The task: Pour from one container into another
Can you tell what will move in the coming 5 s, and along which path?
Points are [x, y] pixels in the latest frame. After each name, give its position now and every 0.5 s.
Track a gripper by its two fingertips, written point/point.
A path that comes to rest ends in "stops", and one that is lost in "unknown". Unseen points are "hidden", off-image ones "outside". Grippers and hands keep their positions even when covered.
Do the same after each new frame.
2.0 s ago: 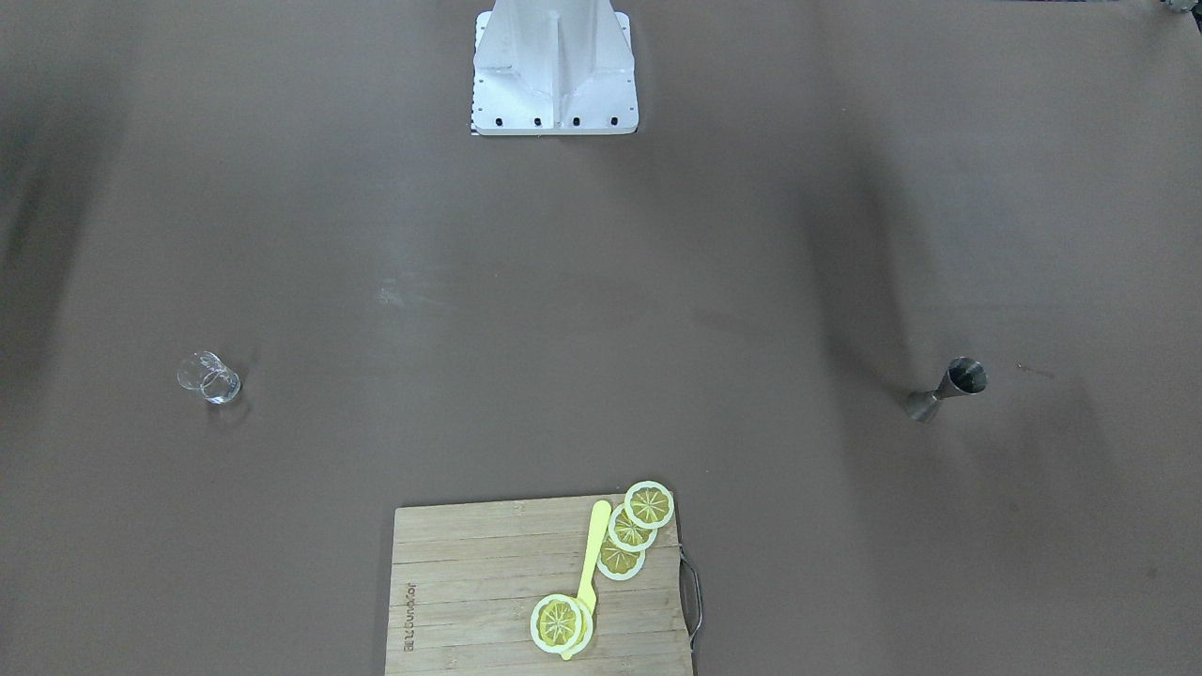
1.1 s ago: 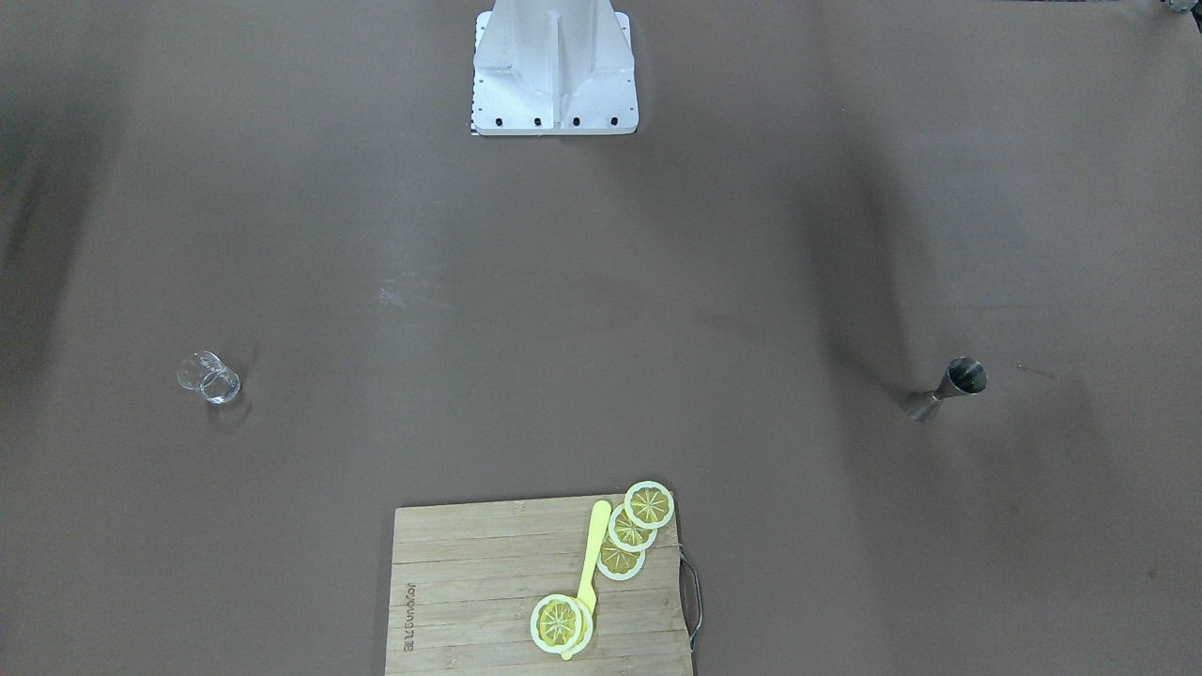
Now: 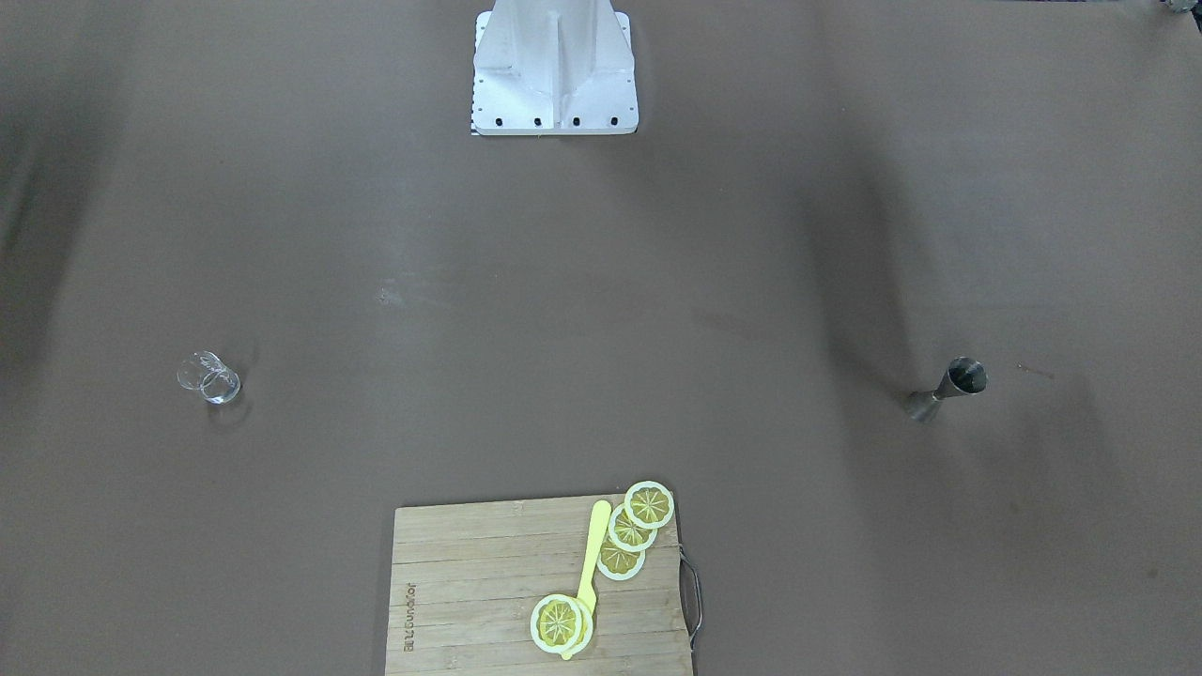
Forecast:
robot's left gripper: outside outside outside outside/[1191, 296] outside/[1152, 332] [1173, 293]/[1118, 315] [1111, 274]/[1057, 300] [1036, 243]/[975, 268] [1009, 231]/[947, 256] [970, 220]/[910, 242] [959, 235]/[896, 250]
robot's right gripper: outside outside outside outside outside outside outside outside [14, 336]/outside [111, 338]/[28, 376] [155, 293]/[82, 340]

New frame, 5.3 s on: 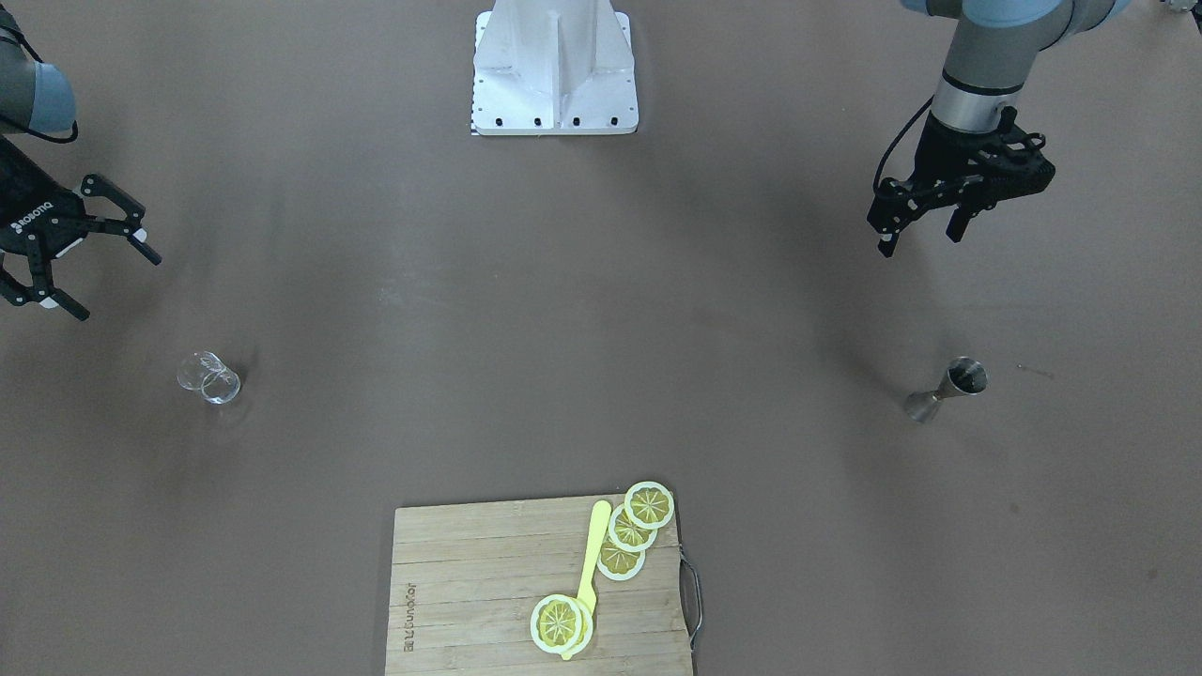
robot's left gripper: [935, 245]/[873, 257] [897, 248]/[837, 258] [946, 260]/[886, 276] [977, 274]/[915, 293] [961, 296]/[900, 314] [964, 307]/[907, 324] [960, 317]/[902, 335] [944, 335]/[889, 354] [955, 345]/[902, 365] [968, 359]/[916, 382] [971, 368]/[919, 394]
robot's right gripper: [156, 255]/[90, 307] [150, 255]/[88, 308] [169, 292]/[117, 348] [181, 308]/[135, 365] [189, 318]/[147, 376] [200, 341]/[160, 400] [210, 350]/[170, 409] [216, 356]/[176, 416] [219, 359]/[178, 418] [229, 355]/[189, 414] [234, 353]/[195, 412]

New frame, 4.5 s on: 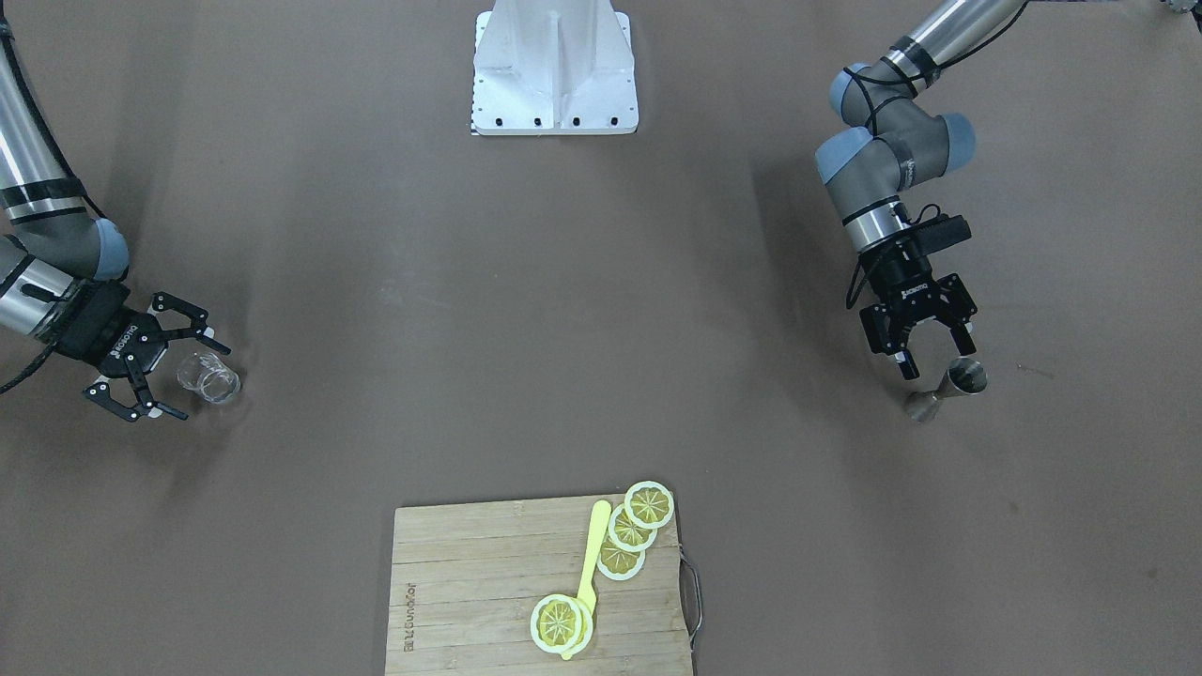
robot's left gripper: [968, 358]/[916, 382] [971, 367]/[918, 393] [974, 375]/[921, 404] [970, 388]/[924, 414] [975, 398]/[938, 419] [978, 400]/[943, 421] [973, 404]/[939, 425] [975, 406]/[942, 426] [974, 408]/[942, 428] [972, 412]/[948, 427] [975, 420]/[963, 427]
robot's right gripper: [228, 355]/[189, 414] [234, 353]/[195, 412] [237, 354]/[200, 411] [238, 356]/[202, 411] [242, 360]/[209, 411] [242, 364]/[213, 409] [240, 367]/[215, 406] [238, 371]/[218, 402] [238, 370]/[218, 402] [236, 373]/[215, 406] [249, 376]/[227, 410]

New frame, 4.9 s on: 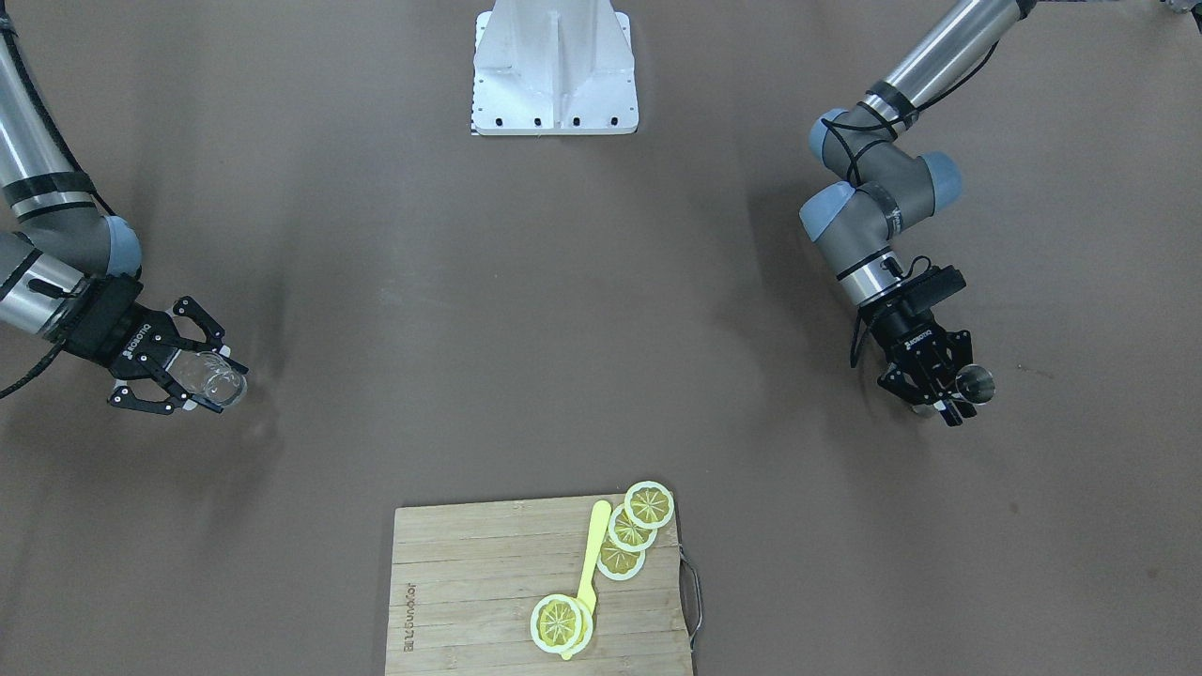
small clear glass cup: [214, 379] [225, 385] [231, 386] [225, 377] [219, 368] [239, 343] [268, 316] [322, 304] [352, 289] [374, 275] [392, 263]
steel double-cone jigger: [954, 394] [982, 402] [987, 410] [944, 418] [900, 427] [842, 418] [777, 404] [690, 379] [641, 354] [607, 330] [580, 309]
robot's left gripper: [970, 418]/[959, 425] [994, 431]/[982, 438] [1009, 442]/[996, 449] [975, 461]/[960, 467] [908, 468]/[893, 473] [846, 456]/[829, 458] [778, 443]/[760, 442] [688, 414]/[672, 410] [623, 383]/[609, 376] [582, 359]/[570, 349] [578, 348]/[567, 337]
robot's right gripper: [244, 375]/[222, 408] [266, 384]/[243, 420] [268, 383]/[243, 422] [253, 381]/[225, 420] [256, 367]/[229, 407] [265, 346]/[238, 387] [304, 310]/[283, 352] [352, 299]/[334, 342] [412, 271]/[396, 313] [418, 248]/[406, 288] [408, 271]/[400, 309]

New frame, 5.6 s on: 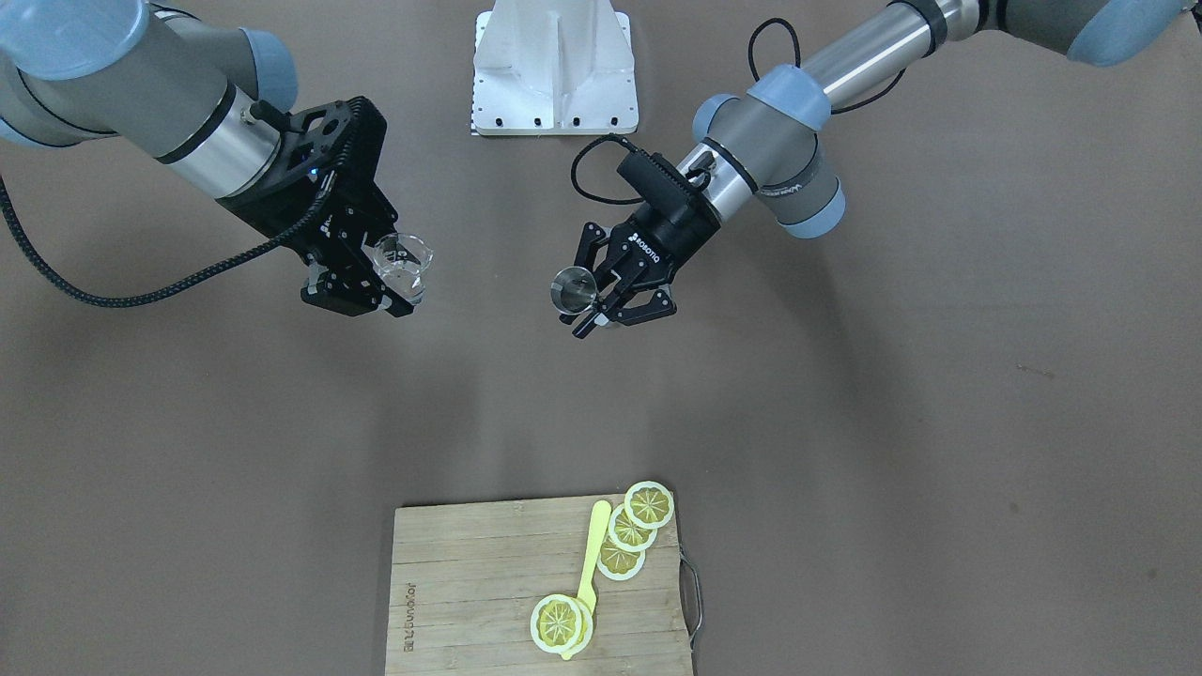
small clear glass cup: [400, 267] [382, 267] [364, 267] [371, 260] [405, 248] [438, 235] [443, 209] [447, 182] [454, 188] [457, 193] [460, 198]
steel double-cone jigger: [580, 297] [568, 281] [555, 265] [548, 251] [547, 240] stops
robot's left gripper: [577, 336]/[567, 324] [557, 328]/[548, 316] [540, 312]/[531, 301] [533, 284]/[524, 273] [534, 265]/[526, 254] [529, 262]/[521, 251] [530, 266]/[522, 255] stops
robot's right gripper: [420, 269]/[412, 308] [386, 262]/[375, 302] [372, 266]/[360, 306] [381, 270]/[369, 309] [423, 260]/[415, 299] [441, 238]/[443, 274] [435, 202]/[440, 237] [435, 194]/[440, 229] [438, 197]/[441, 232] [442, 200]/[444, 234] [445, 206]/[447, 240]

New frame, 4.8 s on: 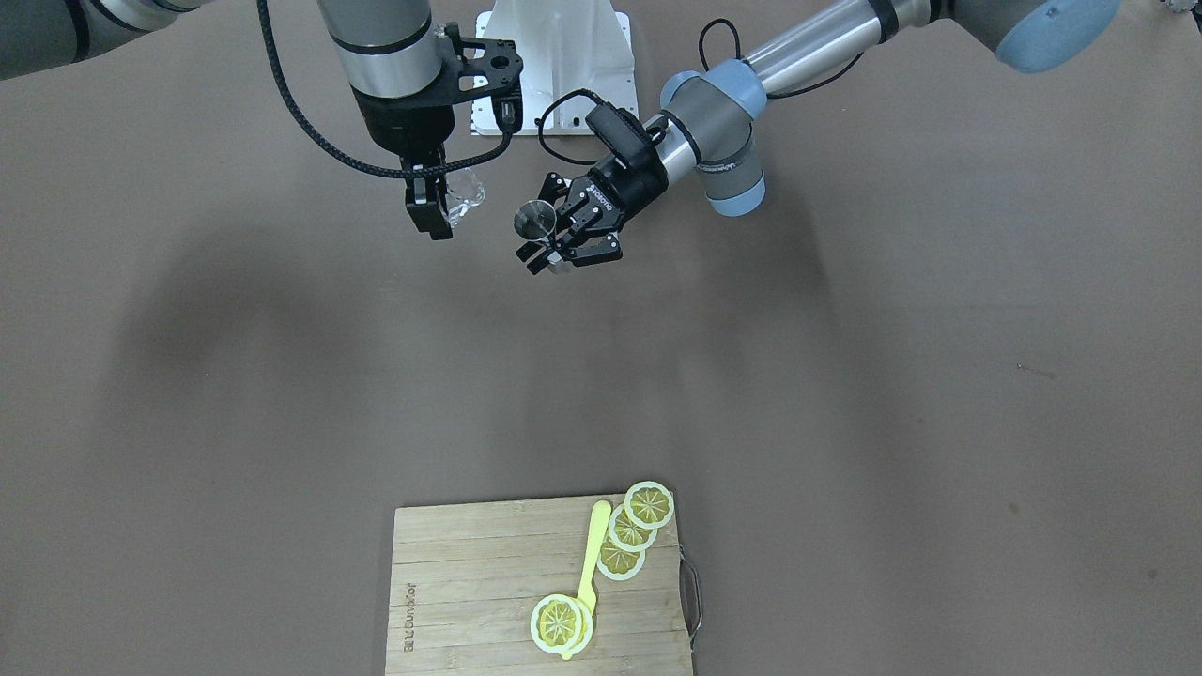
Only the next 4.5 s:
small clear glass cup: [458, 195] [462, 201] [466, 207] [470, 211] [474, 205] [478, 199] stops
robot's right gripper: [441, 202]/[443, 236] [453, 213]/[454, 248] [458, 220]/[458, 255] [460, 212]/[461, 247] [465, 204]/[468, 238] [467, 195]/[472, 229] stops

